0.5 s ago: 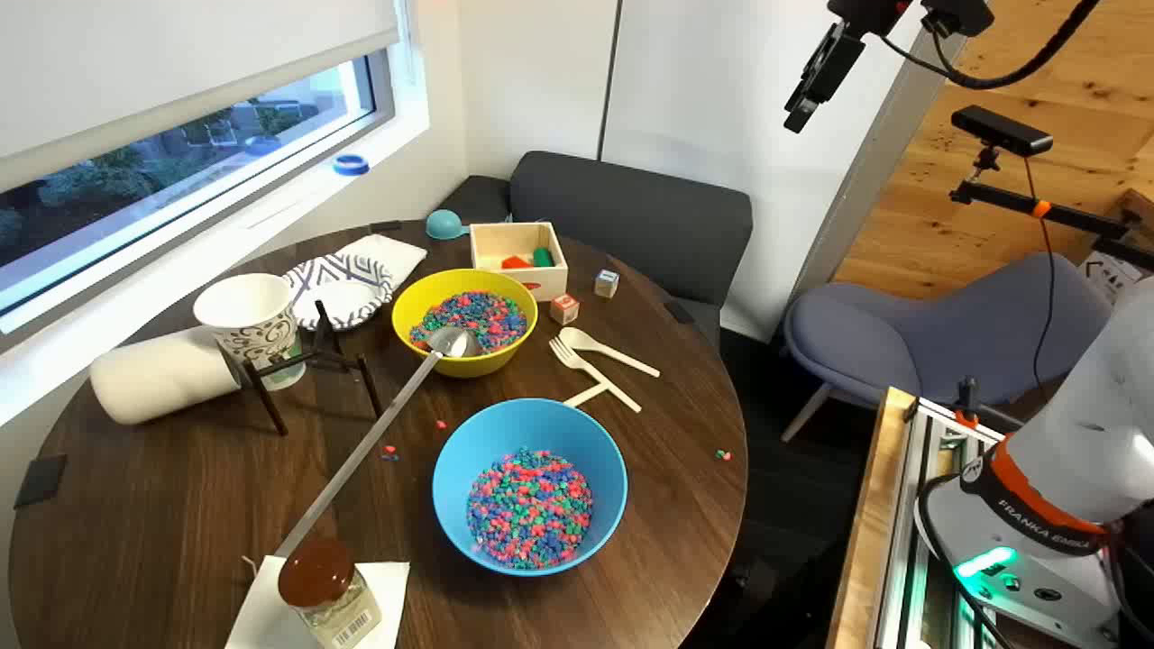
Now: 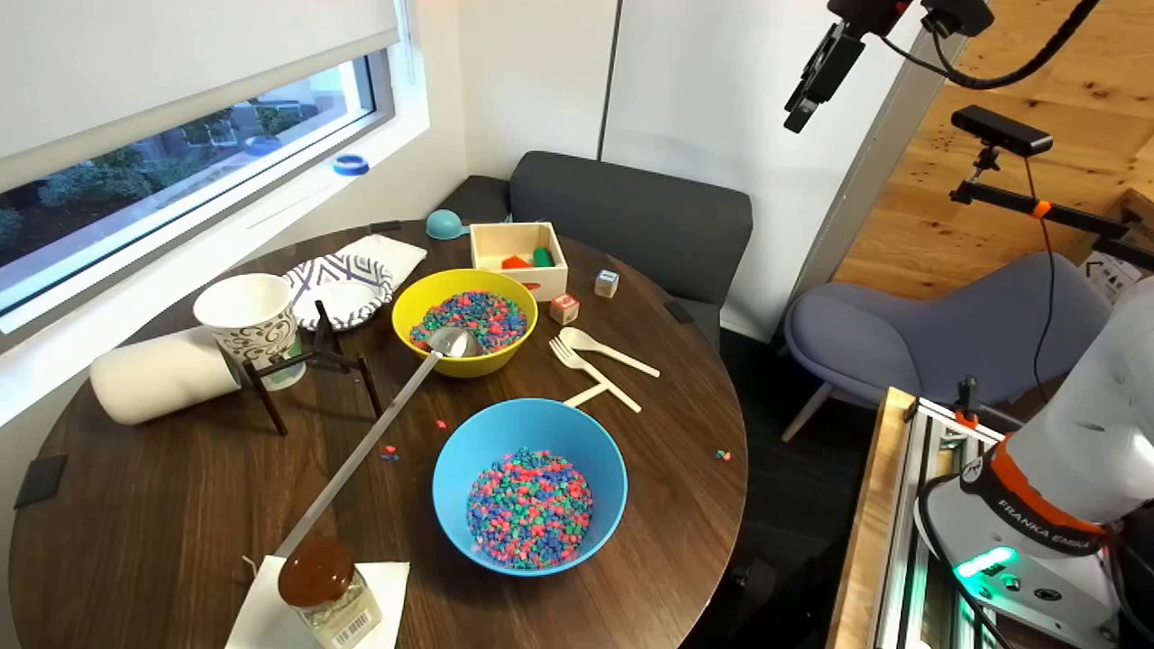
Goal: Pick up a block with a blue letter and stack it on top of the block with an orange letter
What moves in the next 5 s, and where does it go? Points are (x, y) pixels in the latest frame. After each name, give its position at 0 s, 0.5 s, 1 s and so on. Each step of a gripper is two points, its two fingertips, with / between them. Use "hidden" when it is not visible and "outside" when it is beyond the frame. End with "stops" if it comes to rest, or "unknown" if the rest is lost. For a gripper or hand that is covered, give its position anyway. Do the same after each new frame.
gripper: (791, 112)/(791, 129) (791, 112)/(791, 129) (755, 154)/(749, 174) (716, 216)/(701, 241) (691, 254)/(676, 281) (653, 260)/(638, 288) (620, 269)/(610, 287) (606, 271)/(597, 286) (603, 276)/(598, 287) (602, 260)/(595, 270) (586, 272)/(574, 282)

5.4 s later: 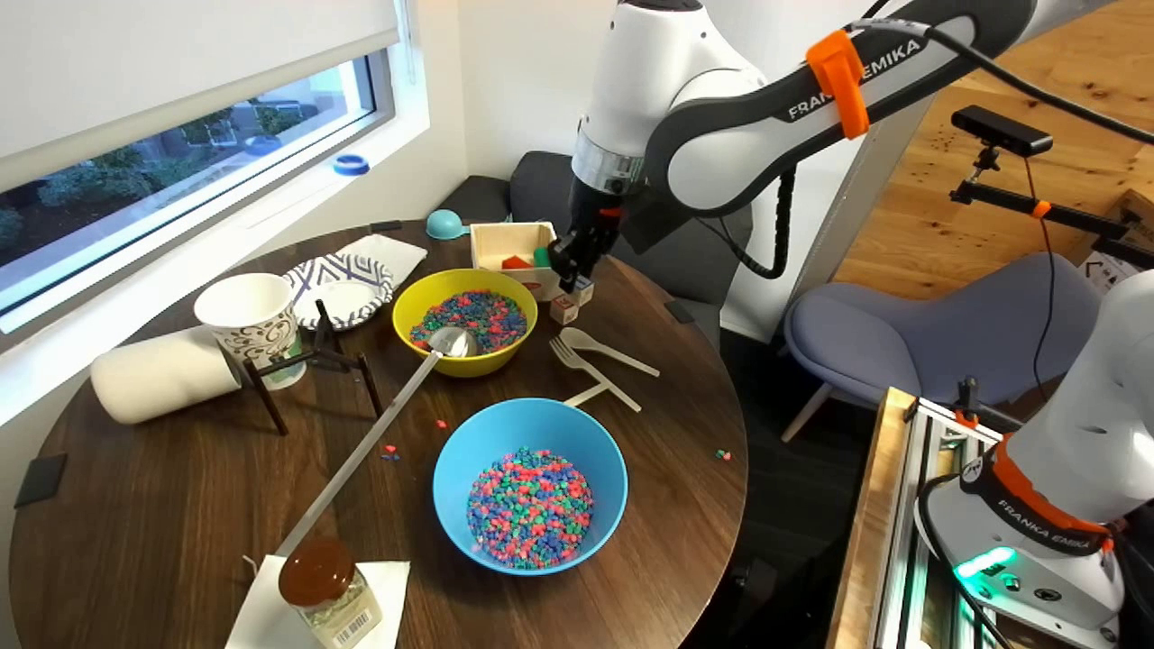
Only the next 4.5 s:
gripper: (580, 279)/(567, 288) (580, 278)/(566, 287) (572, 278)/(557, 286) (569, 278)/(554, 286) (568, 278)/(552, 286) (570, 279)/(554, 287) (569, 280)/(553, 288) (578, 282)/(551, 294) (586, 261)/(543, 283) (607, 180)/(578, 200)

